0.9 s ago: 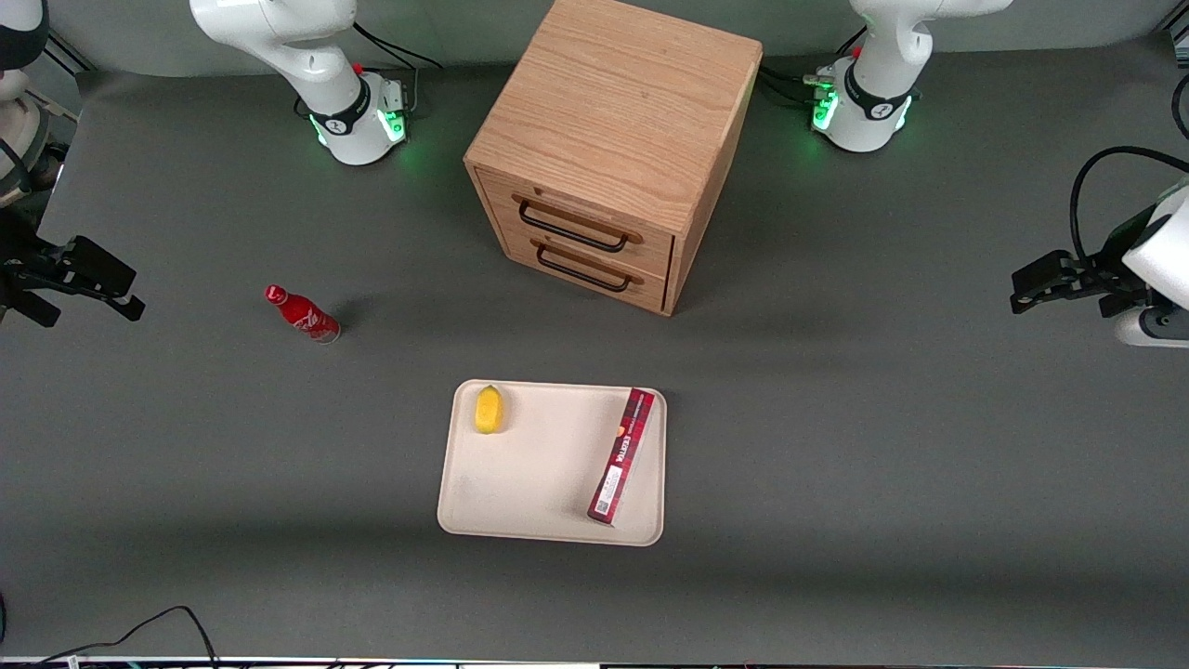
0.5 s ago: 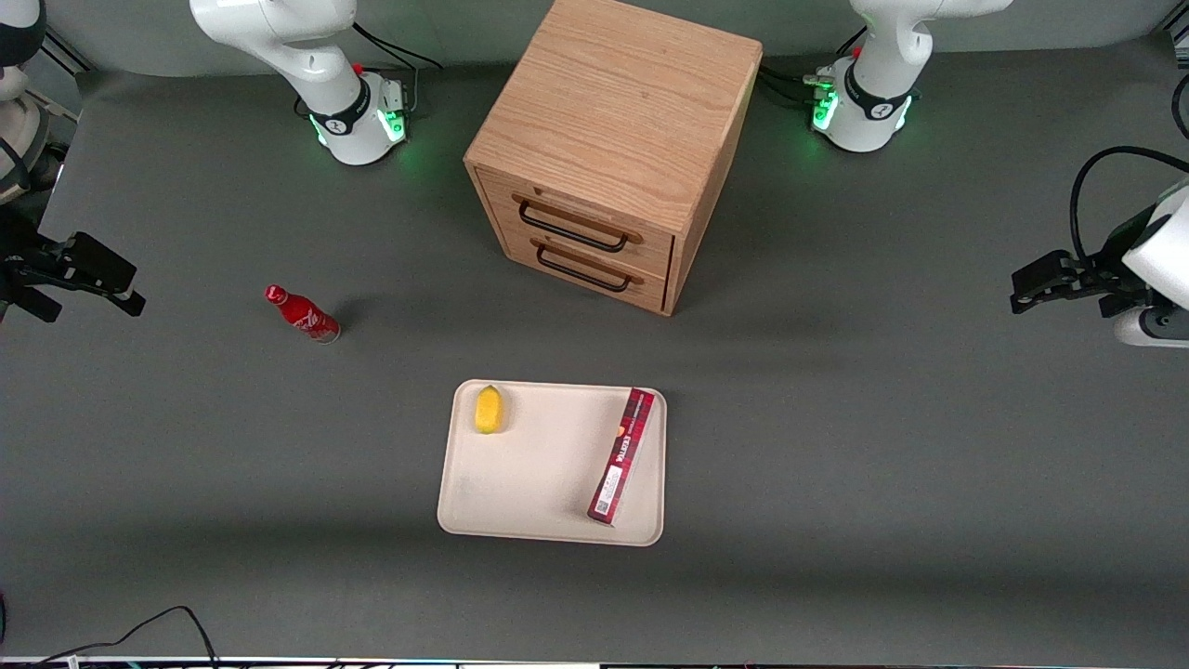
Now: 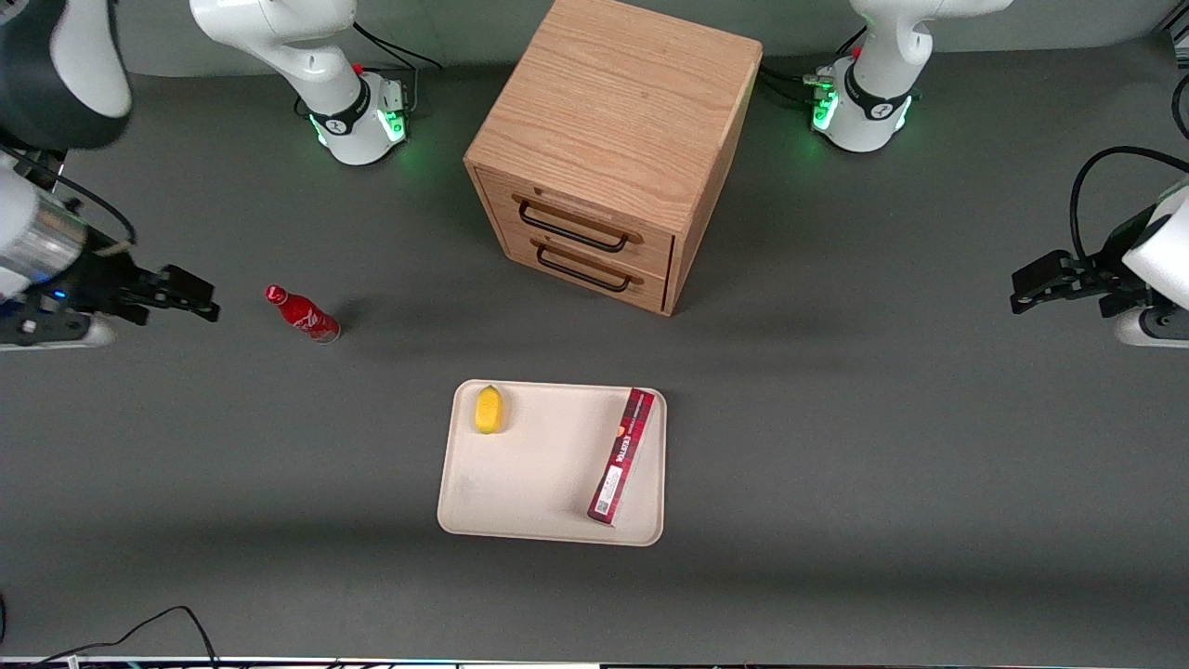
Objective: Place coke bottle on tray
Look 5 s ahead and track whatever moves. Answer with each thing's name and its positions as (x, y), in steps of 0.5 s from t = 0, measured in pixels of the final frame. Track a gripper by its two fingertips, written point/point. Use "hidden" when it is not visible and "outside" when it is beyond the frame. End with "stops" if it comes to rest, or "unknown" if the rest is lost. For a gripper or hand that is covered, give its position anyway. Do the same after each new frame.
red coke bottle: (307, 316) (307, 316) (307, 316) (309, 314) (331, 341) (374, 391) (450, 452) (474, 471) stops
gripper: (149, 320)/(214, 316) (230, 321)/(284, 316) (257, 315)/(297, 308) (277, 305)/(298, 302) (278, 309)/(295, 306) (341, 386)/(361, 383) (424, 451)/(444, 449) (444, 467)/(466, 465) (313, 429)/(378, 429) (129, 304)/(202, 306) (52, 275)/(125, 275)

